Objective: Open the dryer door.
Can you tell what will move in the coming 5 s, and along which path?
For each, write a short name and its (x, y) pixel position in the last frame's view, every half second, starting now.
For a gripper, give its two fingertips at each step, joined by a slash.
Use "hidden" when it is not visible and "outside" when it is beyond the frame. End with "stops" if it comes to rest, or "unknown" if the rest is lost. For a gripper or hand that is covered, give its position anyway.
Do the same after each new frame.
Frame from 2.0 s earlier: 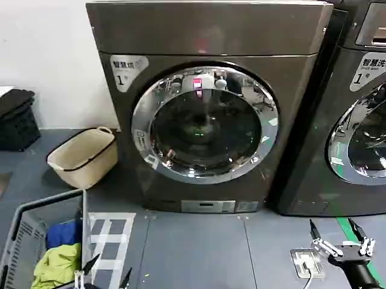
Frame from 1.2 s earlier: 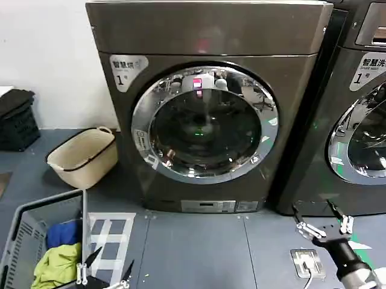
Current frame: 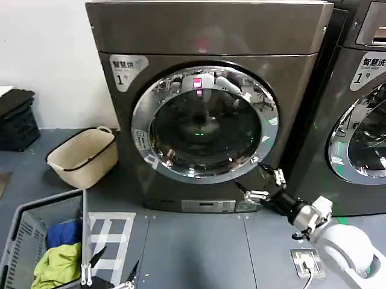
right gripper: (233, 179)/(258, 163) (212, 175)/(233, 155) (190, 167)/(210, 146) (181, 165)/(199, 145) (172, 163)/(189, 143) (163, 162)/(180, 141) (151, 159)/(170, 138) (144, 157)/(162, 136) (139, 156)/(156, 135) (135, 157)/(152, 136) (132, 160)/(148, 138)

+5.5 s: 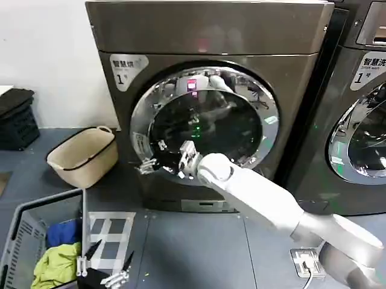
round glass dryer door: (204, 126) (204, 132) (204, 138) (204, 144) (208, 155) (212, 161) (213, 163) (213, 163) (217, 166) (228, 176) (251, 186)
left gripper: (102, 239)/(134, 250) (95, 219)/(124, 228) (87, 198)/(115, 206) (80, 178)/(106, 184) (92, 158)/(116, 170) (114, 148)/(134, 161) (144, 155)/(163, 182) (163, 154)/(181, 181) (188, 149)/(206, 178) (207, 153)/(225, 183) (228, 154)/(245, 186)
right gripper: (128, 163)/(144, 140) (134, 178)/(149, 151) (140, 193)/(154, 162) (145, 208)/(159, 172) (159, 233)/(168, 193) (191, 259)/(194, 213) (226, 252)/(229, 211) (281, 237)/(295, 202) (358, 236)/(385, 214) outside outside

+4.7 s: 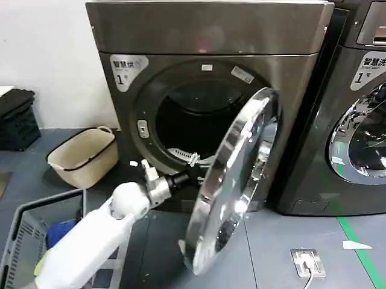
round glass dryer door: (232, 179) (263, 190) (294, 185) (325, 180) (356, 175) (356, 167) (355, 159) (353, 156) stops
left gripper: (215, 155)/(232, 185) (236, 154)/(253, 187) (253, 154)/(270, 189) (269, 155)/(287, 191) (286, 156)/(303, 193) (290, 154)/(306, 187) (292, 154)/(307, 184) (278, 162)/(292, 191) (233, 170)/(251, 198) (173, 189)/(190, 207) (122, 218)/(128, 216)

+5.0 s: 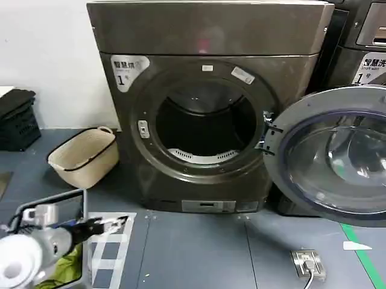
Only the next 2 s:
left gripper: (122, 218)/(128, 216) (85, 247)/(96, 239) (49, 262)/(72, 240) (31, 260)/(54, 236) (28, 262)/(52, 237)

